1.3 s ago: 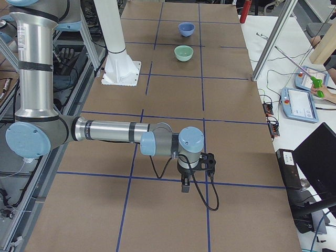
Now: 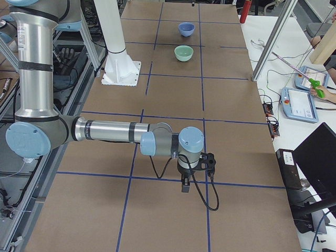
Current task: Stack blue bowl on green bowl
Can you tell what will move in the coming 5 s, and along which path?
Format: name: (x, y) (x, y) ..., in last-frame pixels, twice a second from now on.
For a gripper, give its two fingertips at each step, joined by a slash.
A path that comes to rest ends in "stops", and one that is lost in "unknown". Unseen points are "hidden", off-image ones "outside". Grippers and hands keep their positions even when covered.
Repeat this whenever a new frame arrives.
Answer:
blue bowl: (186, 29) (186, 29) (186, 29) (185, 27) (184, 24) (184, 18) (186, 10) (186, 20) (185, 35) (184, 42) (184, 46)
right gripper: (193, 6)/(194, 3) (189, 17)/(190, 13) (185, 27)/(185, 24) (184, 24)/(184, 21) (184, 22)/(184, 19) (184, 16)/(184, 14) (185, 7)/(185, 5) (184, 17)/(184, 15) (183, 32)/(183, 30) (183, 39)/(183, 37) (183, 41)/(183, 38)

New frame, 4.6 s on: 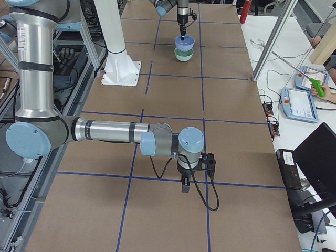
blue bowl: (184, 44) (184, 46) (184, 49) stops
right gripper: (183, 40)/(183, 38) (183, 41)/(183, 38) (184, 42)/(184, 38) (187, 36)/(188, 32) (192, 23)/(194, 18) (195, 14)/(199, 8) outside outside outside outside outside

